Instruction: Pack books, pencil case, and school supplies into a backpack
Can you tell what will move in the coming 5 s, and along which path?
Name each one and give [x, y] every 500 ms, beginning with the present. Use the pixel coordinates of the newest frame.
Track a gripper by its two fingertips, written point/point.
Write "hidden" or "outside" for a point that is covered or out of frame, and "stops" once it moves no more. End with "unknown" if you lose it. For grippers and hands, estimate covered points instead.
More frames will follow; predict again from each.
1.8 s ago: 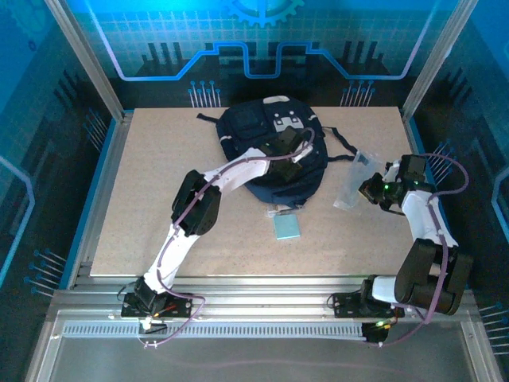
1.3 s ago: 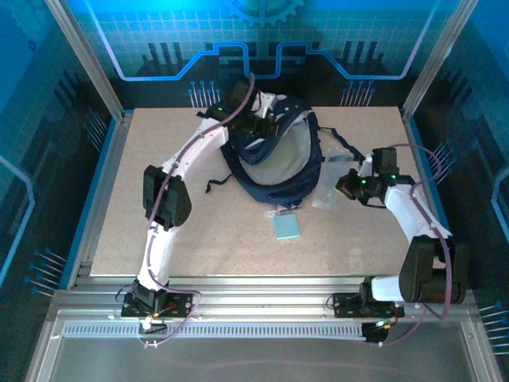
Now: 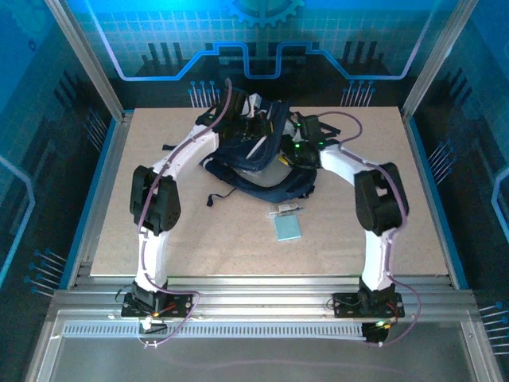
navy blue backpack: [256, 150] [253, 150] [251, 149] [250, 147] [249, 146] [249, 146] [250, 152] [251, 159] [251, 159] [251, 159] [251, 155]
left gripper: [271, 126]/[270, 130] [265, 117]/[259, 132] [229, 131]/[223, 144] [229, 145]/[223, 158] [233, 158]/[227, 170] [240, 162]/[236, 170] [256, 169]/[248, 177] [271, 178]/[256, 191] [251, 174]/[234, 192] [231, 170]/[212, 194] [228, 165]/[211, 190]
right gripper: [279, 143]/[281, 160] [292, 160]/[307, 173] [285, 164]/[296, 174] [290, 153]/[295, 160] [291, 149]/[295, 154] [290, 148]/[293, 154] [290, 145]/[293, 151] [287, 146]/[291, 151] [269, 170]/[273, 174] [250, 194]/[255, 197] [247, 186]/[253, 191]

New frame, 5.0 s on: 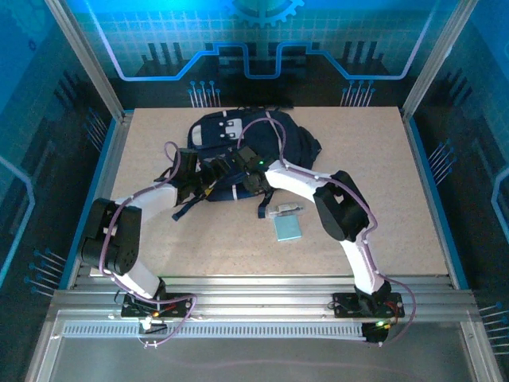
navy blue backpack: [251, 155] [250, 154] [257, 152] [260, 155] [258, 157] [259, 157] [261, 154] [255, 150] [248, 147] [241, 149] [240, 149]
left gripper: [228, 165]/[211, 190] [226, 162]/[208, 188] [211, 152]/[196, 177] [205, 152]/[188, 181] [221, 160]/[214, 188] [227, 169]/[224, 185] [225, 169]/[222, 180] [221, 157]/[217, 167] [214, 150]/[211, 159] [208, 153]/[204, 162] [208, 153]/[204, 162]
right gripper: [247, 186]/[253, 191] [252, 184]/[258, 189] [257, 181]/[262, 186] [260, 183]/[266, 187] [249, 181]/[255, 186] [246, 188]/[251, 193] [252, 196]/[256, 200] [265, 192]/[269, 196] [276, 186]/[281, 192] [267, 184]/[273, 191] [255, 186]/[261, 192]

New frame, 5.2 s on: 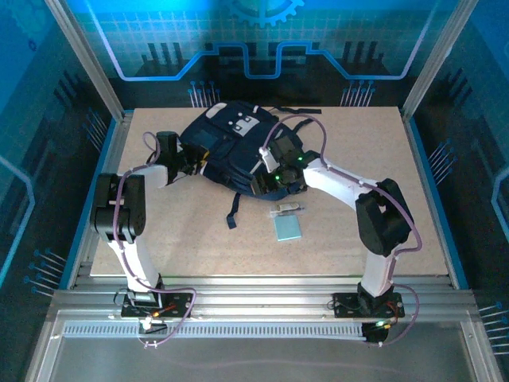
left gripper: [208, 153]/[204, 162] [216, 141]/[207, 170] [247, 165]/[240, 191] [247, 169]/[240, 183] [248, 162]/[242, 175] [248, 156]/[244, 167] [248, 151]/[245, 161] [247, 150]/[244, 160] [247, 146]/[245, 155] stops
right gripper: [252, 186]/[258, 193] [258, 181]/[262, 187] [258, 181]/[262, 188] [258, 181]/[262, 187] [258, 176]/[261, 181] [257, 170]/[260, 176] [255, 167]/[258, 172] [251, 173]/[254, 179] [251, 174]/[254, 181] [256, 158]/[257, 164] [257, 153]/[258, 159]

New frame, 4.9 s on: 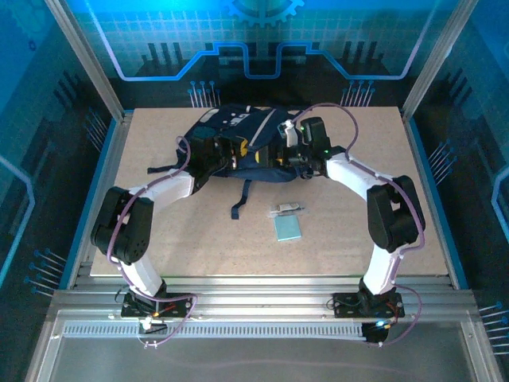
left gripper: [246, 143]/[244, 152] [242, 145]/[240, 154] [239, 144]/[238, 154] [237, 144]/[235, 153] [235, 144]/[234, 154] [235, 147]/[233, 157] [236, 149]/[234, 159] [234, 149]/[231, 158] [230, 148]/[228, 158] stops
right gripper: [257, 154]/[258, 160] [256, 150]/[258, 154] [251, 154]/[254, 159] [247, 159]/[250, 164] [246, 162]/[249, 168] [252, 164]/[255, 170] [255, 166]/[258, 171] [251, 166]/[254, 172] [243, 168]/[247, 173] [242, 170]/[246, 176] [252, 171]/[255, 176]

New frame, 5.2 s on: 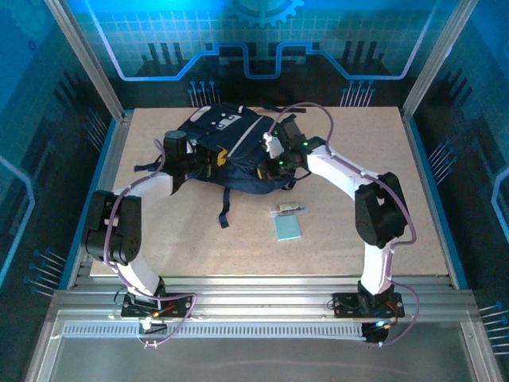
navy blue backpack: [231, 148] [227, 151] [228, 158] [232, 158] [236, 158] [237, 158] [235, 158] [230, 159] stops
left gripper: [226, 152]/[224, 161] [219, 152]/[216, 161] [202, 129]/[192, 154] [204, 146]/[197, 165] [210, 168]/[207, 177] [211, 168]/[207, 176] [209, 167]/[206, 174] [205, 161]/[200, 174] [204, 155]/[194, 179] [209, 159]/[196, 185] [213, 164]/[199, 191]
right gripper: [258, 170]/[261, 176] [274, 162]/[278, 167] [229, 175]/[233, 181] [220, 179]/[224, 185] [227, 182]/[230, 188] [256, 184]/[260, 189] [277, 166]/[281, 171] [286, 140]/[290, 146] [272, 145]/[280, 151] [249, 155]/[264, 161] [238, 174]/[257, 177]

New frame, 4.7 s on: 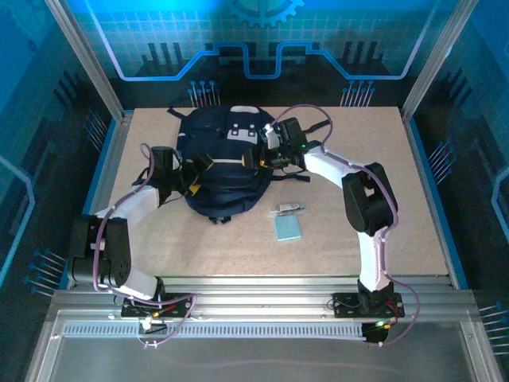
navy blue backpack: [227, 159] [227, 159] [227, 159] [226, 159] [226, 158] [226, 158] [227, 159] [231, 162] [235, 165] stops
small clear stationery packet: [287, 209] [287, 209] [287, 209] [287, 209] [287, 209] [287, 209] [288, 209] [290, 210] [291, 210] [302, 206] [305, 205]
left gripper: [212, 162]/[198, 189] [214, 166]/[200, 192] [213, 162]/[200, 183] [253, 182]/[239, 193] [264, 180]/[254, 189] [260, 181]/[254, 187] [255, 182]/[252, 187] [250, 183]/[247, 188] [244, 184]/[242, 188] [254, 183]/[251, 189] [256, 184]/[252, 190]
right gripper: [243, 159]/[261, 164] [235, 183]/[254, 186] [254, 166]/[262, 174] [250, 166]/[258, 170] [259, 162]/[262, 166] [260, 161]/[263, 165] [262, 158]/[265, 163] [266, 154]/[270, 159] [270, 149]/[275, 155] [269, 152]/[280, 163] [265, 164]/[278, 175]

